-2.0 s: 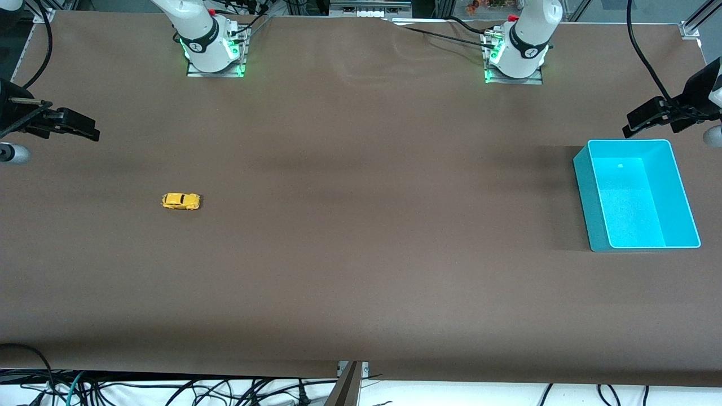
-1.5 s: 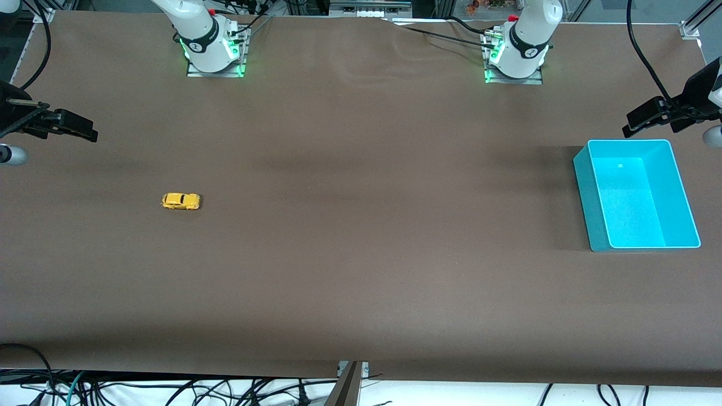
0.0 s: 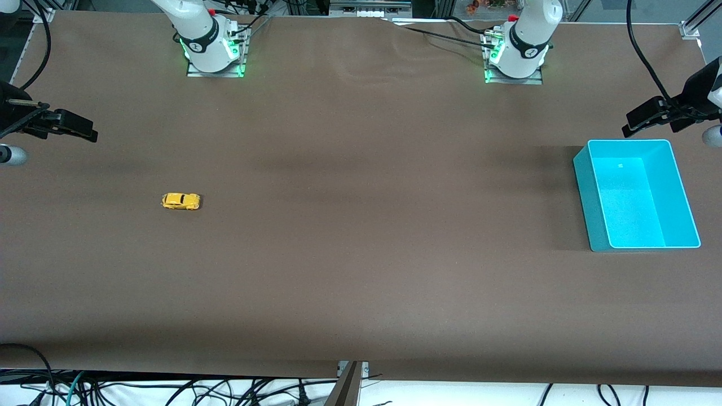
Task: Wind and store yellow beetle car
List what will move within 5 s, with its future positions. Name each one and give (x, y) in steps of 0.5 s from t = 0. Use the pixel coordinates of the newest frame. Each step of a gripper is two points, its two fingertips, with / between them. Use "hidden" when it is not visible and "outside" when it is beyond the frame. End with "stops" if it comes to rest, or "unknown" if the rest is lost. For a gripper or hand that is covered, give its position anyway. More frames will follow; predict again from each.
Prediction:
robot's right gripper: (49, 134)/(94, 137) (49, 134)/(94, 137) (49, 134)/(93, 137) (58, 142)/(102, 144) (80, 158)/(119, 145) (115, 197)/(137, 166) (146, 216)/(157, 184) (166, 213)/(173, 183) (171, 214)/(175, 186) stops

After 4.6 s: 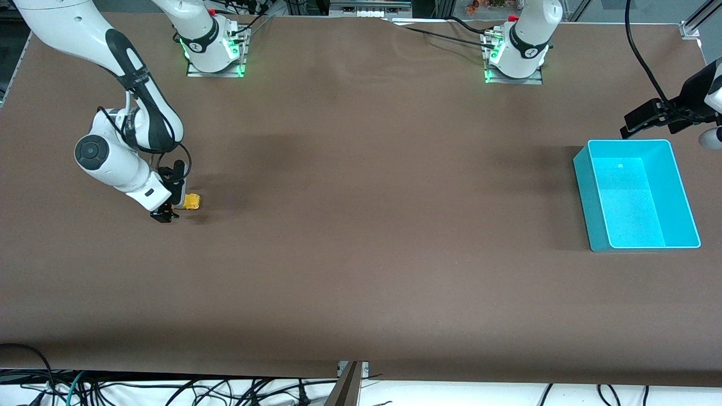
yellow beetle toy car: (182, 201) (182, 201) (182, 201) (182, 201) (182, 201) (182, 201) (182, 201) (179, 201) (170, 200) (156, 198) (138, 194)
robot's right gripper: (175, 216)/(179, 189) (173, 214)/(176, 188) (175, 213)/(178, 188) (175, 213)/(178, 187) (177, 210)/(179, 192) (177, 209)/(179, 193) (177, 207)/(179, 195) (177, 207)/(178, 195) (168, 207)/(170, 194) (151, 204)/(152, 192) (134, 200)/(135, 187)

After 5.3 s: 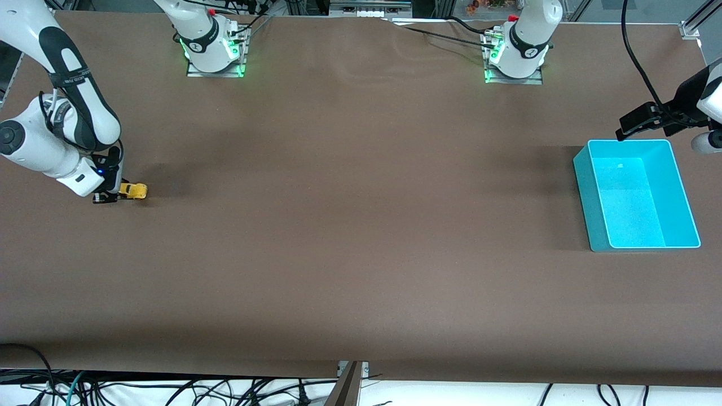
yellow beetle toy car: (129, 191) (123, 189) (156, 191) (190, 193) (223, 194) (257, 196) (291, 198) stops
robot's left gripper: (619, 136)/(663, 131) (619, 136)/(663, 131) (618, 136)/(662, 132) (618, 137)/(662, 132) (618, 137)/(662, 132) (618, 137)/(662, 132) (616, 137)/(660, 132) (570, 136)/(613, 141) (452, 129)/(489, 148) (341, 153)/(368, 179) (303, 162)/(317, 188)
robot's right gripper: (124, 197)/(126, 184) (118, 195)/(120, 183) (113, 200)/(117, 180) (97, 211)/(102, 181) (83, 211)/(91, 178) (66, 203)/(80, 168) (53, 198)/(79, 166) (42, 185)/(80, 168) (50, 171)/(90, 166) (51, 163)/(92, 158) (48, 158)/(93, 152)

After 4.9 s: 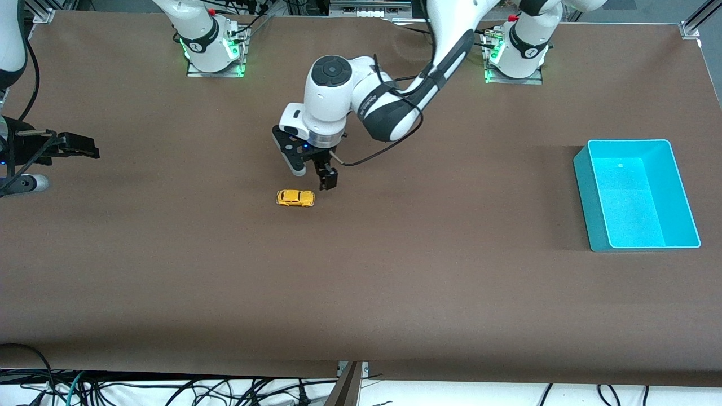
yellow beetle toy car: (296, 198) (296, 198) (296, 198) (296, 198) (295, 199) (295, 201) (313, 200) (382, 180) (480, 168) (558, 171) (609, 158)
robot's left gripper: (307, 160)/(323, 186) (292, 170)/(302, 194) (288, 172)/(296, 195) (292, 180)/(299, 203) (292, 183)/(299, 204) (293, 192)/(297, 203) (305, 196)/(311, 208) (384, 163)/(393, 175) (492, 156)/(500, 172) (571, 163)/(574, 179) (618, 152)/(619, 168)
robot's right gripper: (52, 160)/(95, 154) (33, 155)/(84, 148) (13, 154)/(68, 149) (32, 140)/(83, 140) (40, 132)/(89, 132) stops

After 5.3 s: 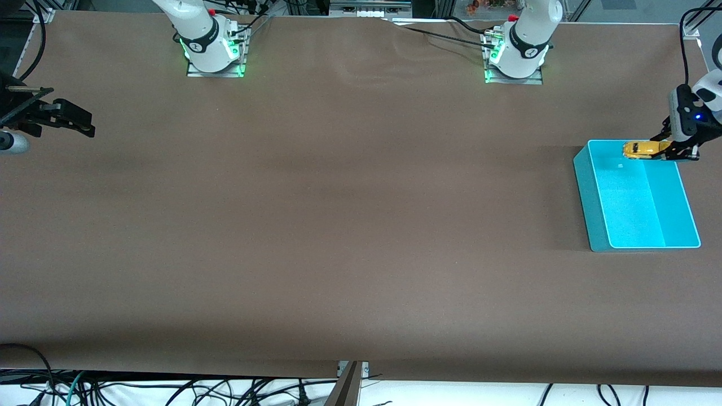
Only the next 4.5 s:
yellow beetle toy car: (644, 150) (624, 159) (618, 169) (613, 174) stops
robot's left gripper: (654, 143)/(656, 158) (628, 154)/(628, 167) (627, 164)/(628, 177) (624, 159)/(625, 183) (655, 149)/(662, 178) (636, 152)/(659, 182) (578, 120)/(616, 142) (561, 118)/(607, 122) (576, 124)/(622, 126) (575, 126)/(621, 125)

